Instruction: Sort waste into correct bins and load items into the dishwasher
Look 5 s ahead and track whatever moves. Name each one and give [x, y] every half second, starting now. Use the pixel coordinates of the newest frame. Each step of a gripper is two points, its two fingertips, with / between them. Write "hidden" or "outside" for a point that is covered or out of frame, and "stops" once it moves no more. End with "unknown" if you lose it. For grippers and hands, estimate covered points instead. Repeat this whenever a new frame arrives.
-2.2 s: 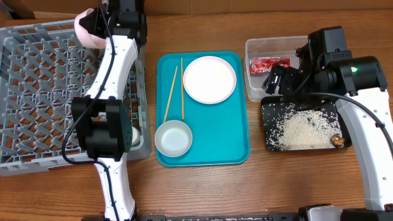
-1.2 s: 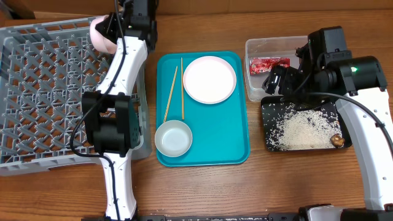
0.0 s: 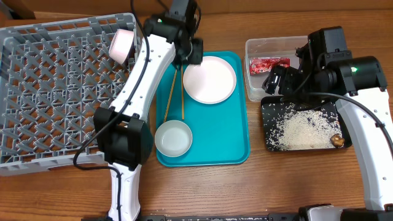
grey-white bowl: [173, 138] [173, 138] [173, 138] [173, 138] [190, 134] [157, 94] [73, 76] [86, 74] [99, 72] [97, 76] [93, 70]
robot's left gripper: [187, 57]/[198, 56] [172, 96]/[183, 97] [170, 109]/[184, 117] [174, 118]/[181, 124] [178, 125]/[178, 125] [136, 91]/[136, 91] [67, 86]/[67, 86] [80, 81]/[80, 81] [93, 80]/[93, 80] [90, 83]/[90, 83] [88, 88]/[94, 87]

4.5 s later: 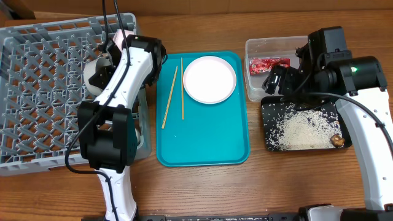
grey-white bowl: [97, 76] [93, 70] [91, 66] [90, 66] [92, 67] [96, 68] [100, 71] [93, 85] [97, 72] [105, 75] [113, 81]
robot's left gripper: [90, 83]/[90, 83] [88, 88]/[94, 87] [96, 85]/[103, 85] [84, 49]/[107, 39] [79, 89]/[91, 78] [84, 83]/[84, 83] [83, 78]/[83, 78] [86, 98]/[86, 98] [92, 84]/[92, 84] [97, 88]/[97, 88] [99, 95]/[117, 91]

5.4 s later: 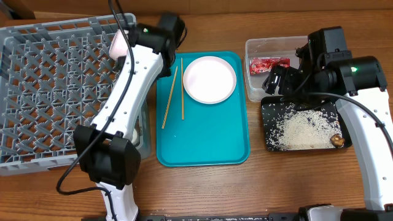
pink plate: [209, 80] [209, 80] [209, 80] [209, 80] [209, 80] [210, 75] [210, 70] [169, 45] [85, 14] [58, 25] [74, 42]
robot's left gripper: [124, 75]/[152, 70] [186, 64]/[204, 59] [190, 91]/[207, 84] [181, 94]/[197, 85] [188, 96]/[196, 91] [192, 96]/[197, 93] [195, 94]/[195, 94] [151, 47]/[151, 47] [55, 24]/[55, 24] [45, 30]/[45, 30] [59, 42]/[60, 42]

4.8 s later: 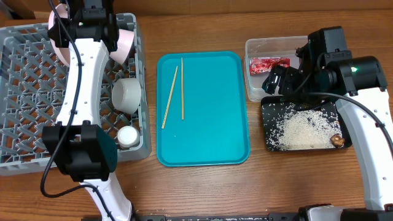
pink plate: [64, 36] [80, 45] [83, 47] [86, 49] stops
wooden chopstick: [182, 88] [182, 88] [182, 88] [182, 88] [182, 88] [182, 88] [182, 88] [184, 88] [189, 84] [196, 78] [191, 73]
robot's left gripper: [50, 36]/[50, 36] [67, 47]/[70, 47] [80, 44]/[112, 46] [171, 34]/[199, 37] [184, 78]/[205, 77] [180, 92]/[195, 90] [181, 88]/[191, 87] [182, 94]/[187, 94] [184, 97]/[184, 97] [197, 77]/[197, 77] [200, 80]/[200, 80]

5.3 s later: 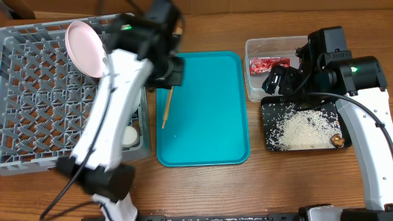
wooden chopstick: [173, 73] [117, 92] [115, 102] [114, 106] [114, 106] [114, 106] [114, 106] [114, 106] hidden [114, 106] [114, 106]
wooden chopstick: [170, 97] [170, 97] [170, 97] [170, 97] [170, 97] [170, 97] [170, 97] [170, 97] [156, 89] [124, 88] [110, 103]
robot's left gripper: [170, 84]/[170, 84] [118, 96]/[118, 96] [104, 100]/[122, 96] [167, 84]/[185, 85] [164, 83]/[180, 86] [165, 91]/[178, 93] [168, 94]/[175, 96] [171, 99]/[171, 99] [166, 75]/[166, 75] [117, 84]/[117, 84] [104, 90]/[105, 90]

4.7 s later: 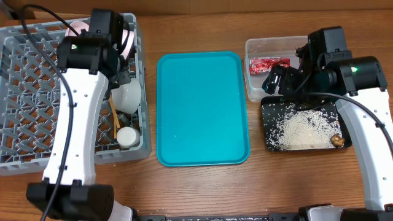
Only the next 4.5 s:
wooden chopstick: [109, 90] [111, 111] [115, 116] stops
robot's left gripper: [106, 82]/[106, 82] [93, 97]/[111, 94] [94, 94]/[114, 90] [88, 92]/[126, 81] [90, 92]/[127, 81] [90, 92]/[127, 81] [90, 92]/[127, 81] [90, 92]/[127, 81] [90, 92]/[127, 81] [77, 75]/[117, 65]
robot's right gripper: [263, 87]/[293, 97] [263, 87]/[293, 97] [263, 87]/[293, 97] [263, 87]/[293, 97] [265, 86]/[295, 97] [277, 97]/[311, 92] [272, 131]/[302, 123] [275, 129]/[305, 122] stops

